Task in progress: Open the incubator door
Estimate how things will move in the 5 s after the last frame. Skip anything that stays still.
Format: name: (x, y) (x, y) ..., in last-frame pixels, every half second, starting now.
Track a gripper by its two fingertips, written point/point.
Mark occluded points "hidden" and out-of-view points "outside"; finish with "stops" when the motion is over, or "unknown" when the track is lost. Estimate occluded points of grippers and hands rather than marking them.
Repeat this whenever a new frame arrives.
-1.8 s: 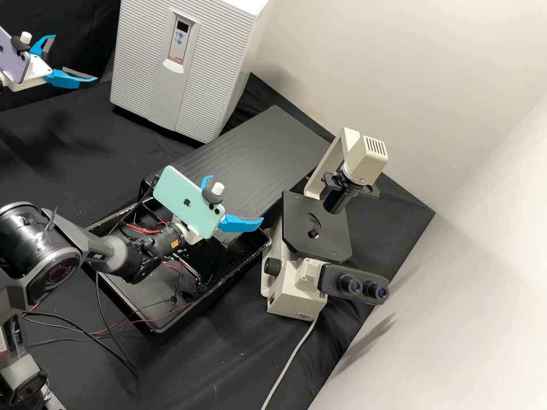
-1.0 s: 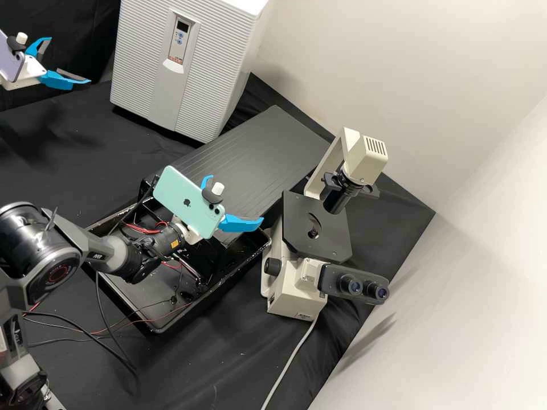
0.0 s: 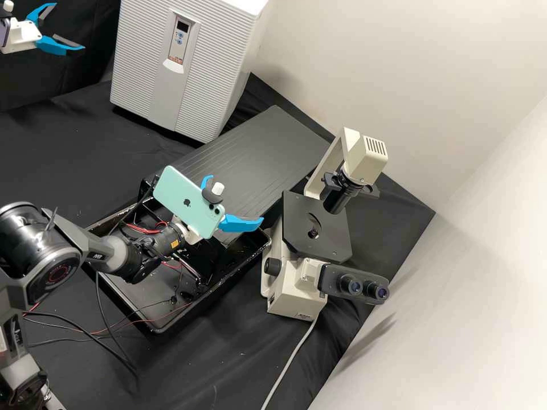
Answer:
left gripper: (56, 3)/(85, 48) (95, 10)/(115, 57) (114, 22)/(129, 66) (116, 33)/(132, 72) (113, 25)/(131, 64) (118, 12)/(136, 53) (121, 16)/(141, 54) (122, 17)/(143, 53) (122, 21)/(143, 54) stops

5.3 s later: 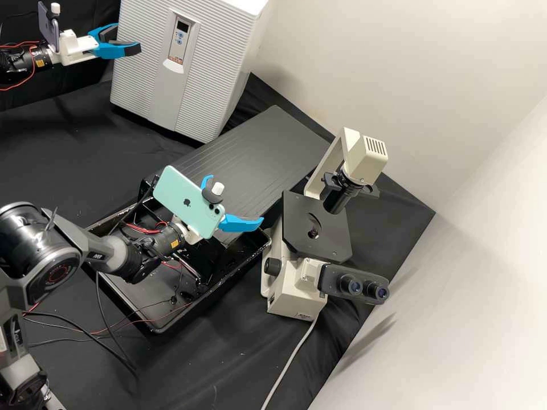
white ribbed incubator door: (178, 61) (178, 61) (177, 61) (177, 61) (177, 63) (176, 66) (187, 79) (197, 88) (182, 79) (181, 73) (179, 67)
left gripper: (122, 24)/(140, 48) (122, 25)/(138, 42) (122, 25)/(136, 41) (121, 26)/(134, 40) (119, 28)/(131, 41) (114, 37)/(124, 49) (107, 57)/(112, 69) (107, 71)/(108, 84) (118, 67)/(121, 84) (110, 60)/(113, 73) (102, 52)/(106, 63)

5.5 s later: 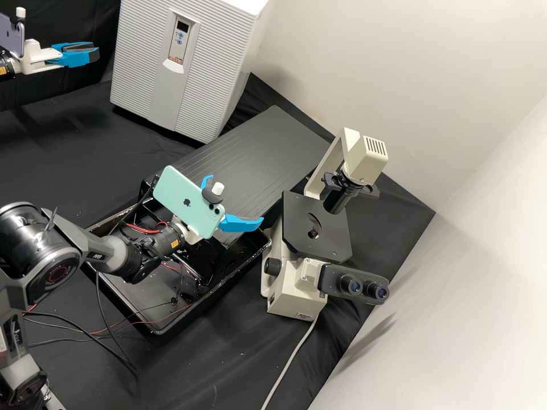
left gripper: (94, 44)/(99, 52) (103, 29)/(109, 38) (105, 12)/(116, 26) (103, 0)/(121, 18) (103, 0)/(122, 19) (104, 0)/(124, 17) (105, 0)/(125, 17) (113, 0)/(125, 19) (118, 5)/(125, 20) (117, 8)/(123, 20) (118, 10)/(122, 20)

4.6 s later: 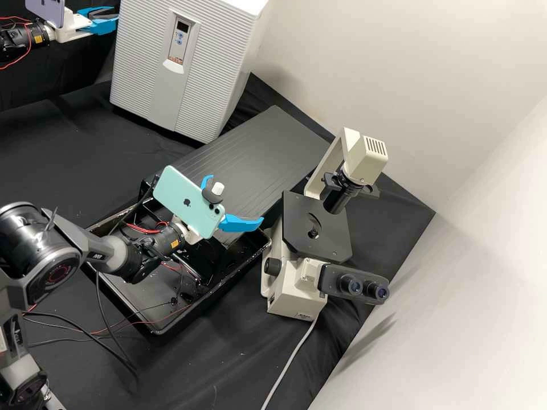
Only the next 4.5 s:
white ribbed incubator door: (178, 61) (177, 61) (177, 61) (177, 61) (177, 61) (177, 62) (178, 65) (179, 70) (181, 75) (182, 79)
left gripper: (117, 9)/(123, 20) (118, 10)/(122, 20) (118, 11)/(122, 20) (118, 11)/(122, 20) (118, 11)/(122, 20) (118, 11)/(121, 20) (117, 15)/(120, 25) (114, 25)/(117, 36) (111, 35)/(114, 46) (109, 41)/(112, 53)

